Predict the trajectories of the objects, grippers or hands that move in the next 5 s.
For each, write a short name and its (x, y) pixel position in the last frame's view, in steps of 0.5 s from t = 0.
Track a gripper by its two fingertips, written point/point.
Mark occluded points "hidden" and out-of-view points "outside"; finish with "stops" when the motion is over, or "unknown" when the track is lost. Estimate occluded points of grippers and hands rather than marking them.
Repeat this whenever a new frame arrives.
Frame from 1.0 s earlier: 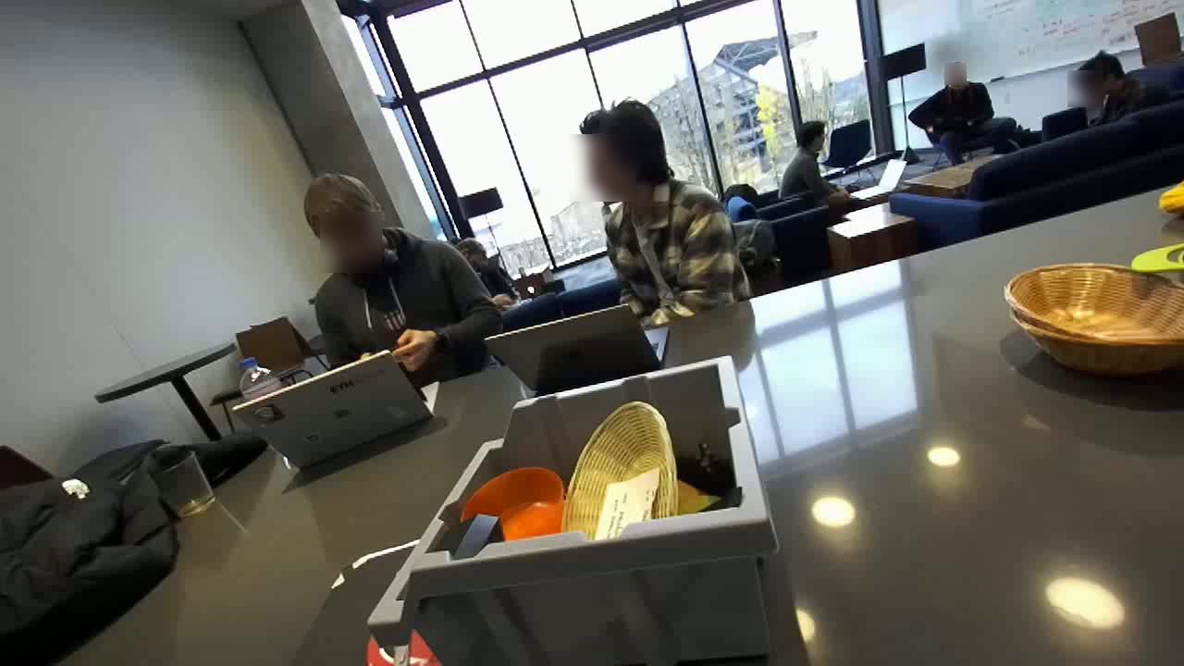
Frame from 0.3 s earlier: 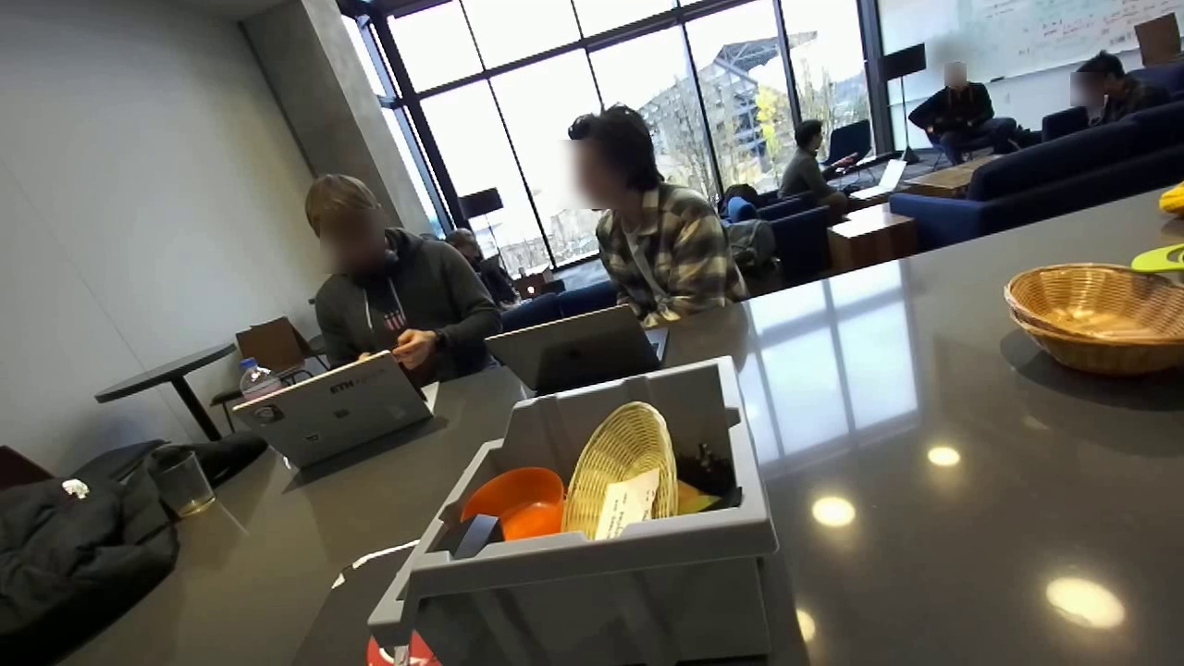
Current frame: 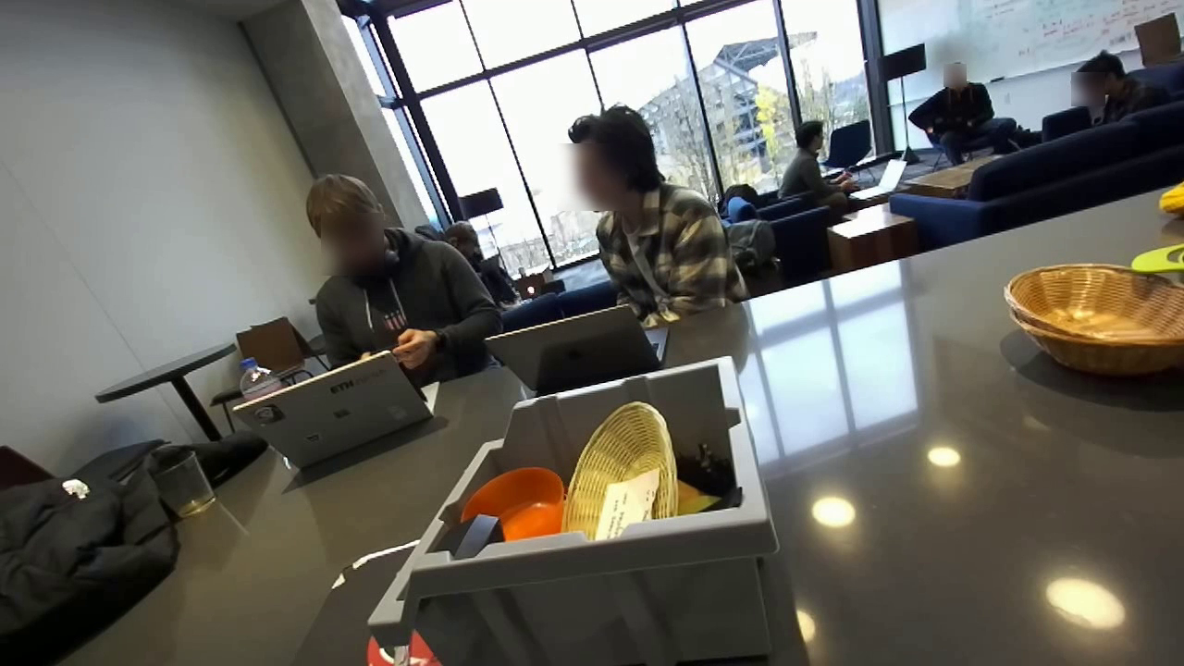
robot gripper: outside outside outside outside outside outside (1016, 228)/(1140, 250) (1029, 246)/(1158, 274) (1089, 237)/(1179, 259) (1134, 251)/(1182, 267) outside

